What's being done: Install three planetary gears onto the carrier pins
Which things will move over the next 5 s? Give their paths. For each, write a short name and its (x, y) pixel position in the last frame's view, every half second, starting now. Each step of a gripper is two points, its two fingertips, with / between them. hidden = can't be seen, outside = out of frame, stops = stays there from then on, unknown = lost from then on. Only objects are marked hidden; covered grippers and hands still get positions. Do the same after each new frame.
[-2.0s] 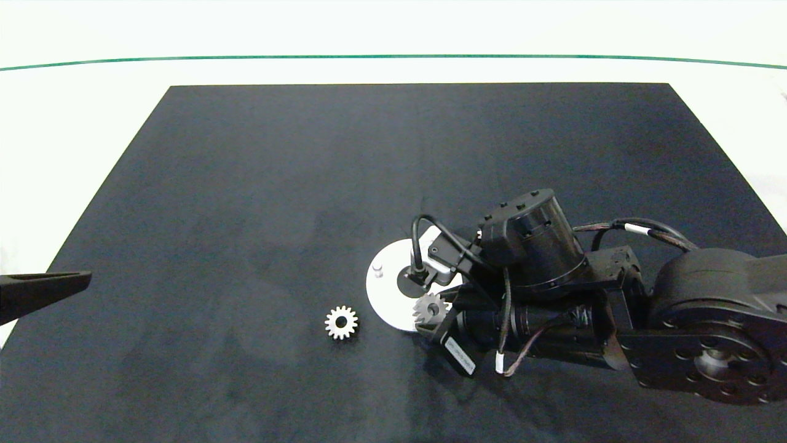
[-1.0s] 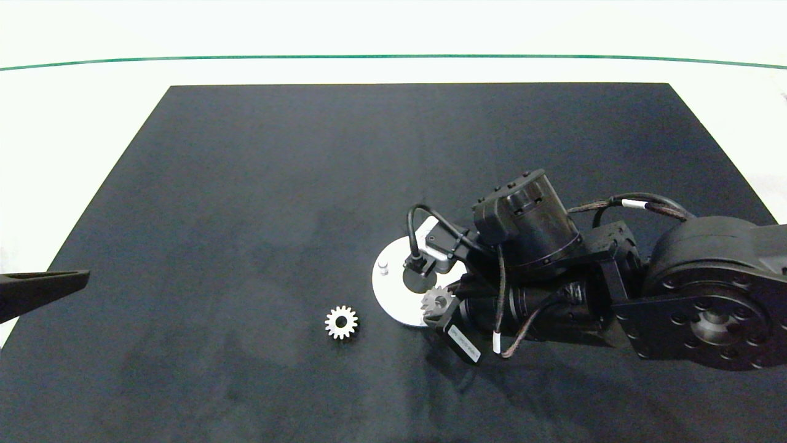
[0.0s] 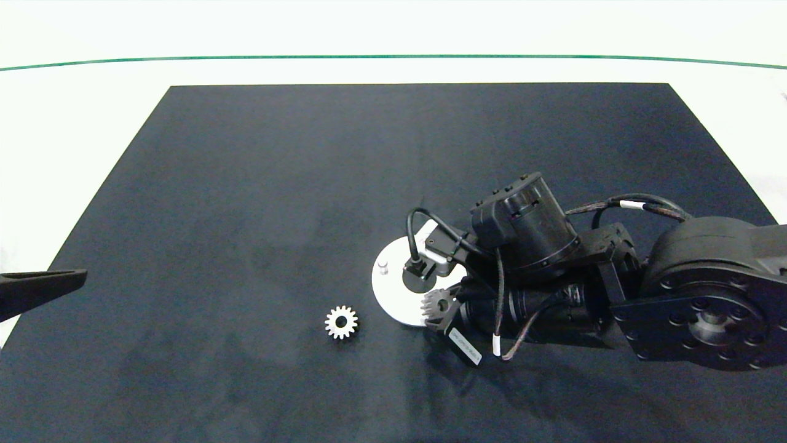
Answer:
robot's right gripper: (433, 310)/(441, 299) (427, 298)/(435, 287) (424, 301)/(432, 290) (425, 305)/(433, 294) (431, 313)/(439, 302) (431, 311)/(439, 300) (431, 311)/(439, 299) (430, 309)/(438, 297) (433, 316)/(441, 305) (434, 316)/(442, 305) (415, 339)/(455, 280)

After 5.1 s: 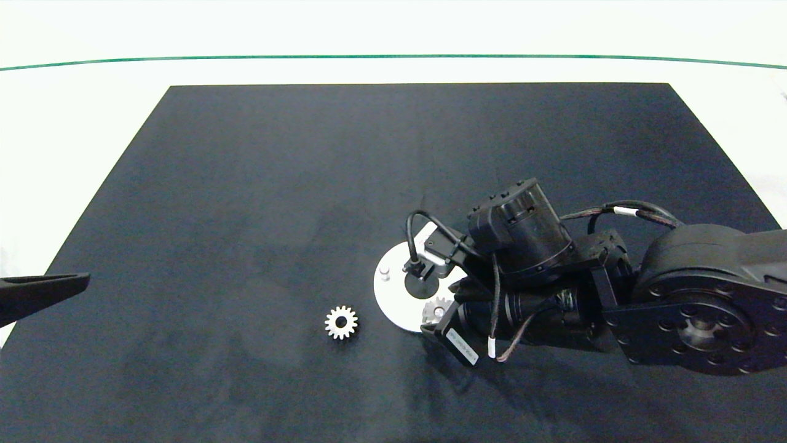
small white gear: hidden (489, 235) (489, 235) (489, 235) (489, 235) (489, 235) (489, 235) (489, 235) (490, 235) (491, 235) (487, 218)
robot's right gripper: (415, 335)/(456, 277) (437, 292)/(483, 243) (460, 247)/(509, 212) (474, 245)/(523, 213) (474, 241)/(522, 214) (475, 243)/(516, 220) (471, 243)/(505, 225) (475, 239)/(500, 225) (478, 239)/(497, 229) (484, 237)/(495, 231) (479, 219)/(489, 213)

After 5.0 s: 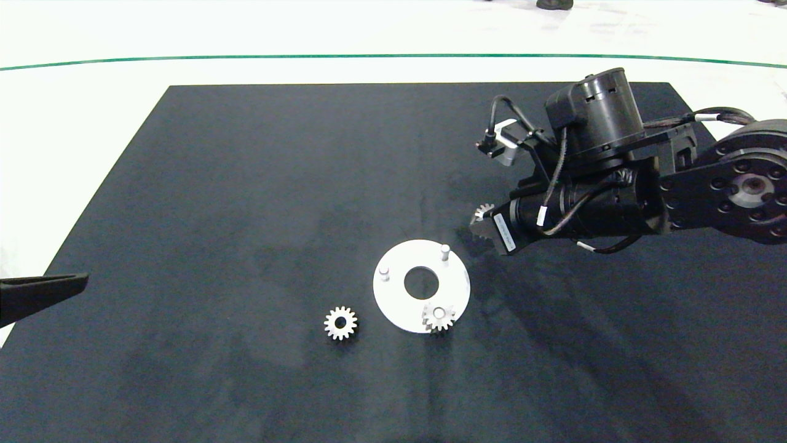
small white gear: (487, 218) (462, 226) (450, 237) (449, 244) (449, 243) (449, 242) (447, 241) (448, 241) (448, 242) (445, 243) (443, 247)
robot's right gripper: (479, 219)/(489, 213) (452, 224)/(462, 217) (442, 239)/(452, 232) (442, 245)/(451, 238) (442, 244)/(451, 237) (442, 242)/(452, 235) (439, 243)/(449, 236) (442, 240)/(452, 234) (443, 244)/(453, 238) (437, 242)/(446, 236) (416, 260)/(466, 227)

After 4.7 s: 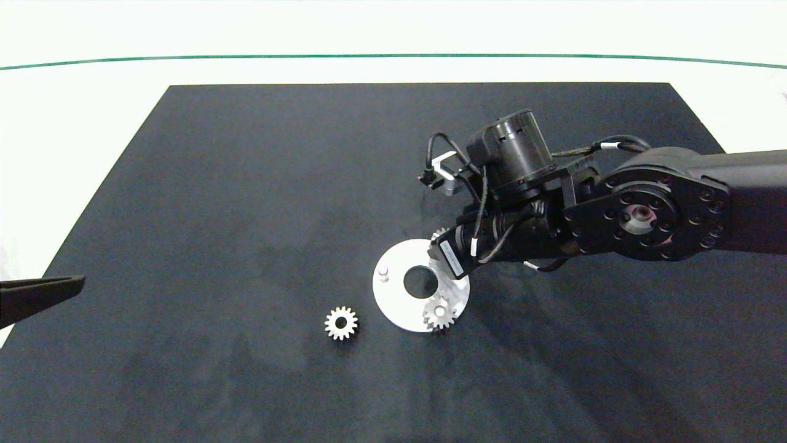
small white gear: (341, 324) (341, 324) (341, 324) (341, 324) (341, 324) (341, 324) (343, 322) (344, 320) (348, 314) (358, 295) (375, 275)
robot's right gripper: (437, 243)/(446, 237) (417, 260)/(467, 227) (394, 273)/(449, 228) (338, 313)/(398, 254) (302, 351)/(357, 288) (317, 350)/(361, 300) (330, 334)/(364, 297) (333, 331)/(359, 302) (337, 326)/(355, 307) (341, 319)/(352, 308) (373, 275)/(382, 267)

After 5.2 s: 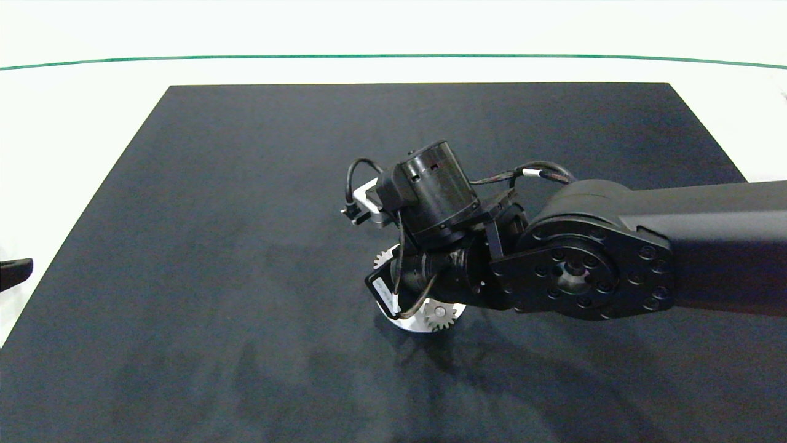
robot's right gripper: (383, 268)/(392, 261) (382, 264)/(391, 257) (379, 265)/(388, 258) (379, 268)/(388, 262) (354, 284)/(410, 244) (354, 285)/(410, 245) (392, 274)/(452, 233) (605, 204)/(695, 168) outside outside outside

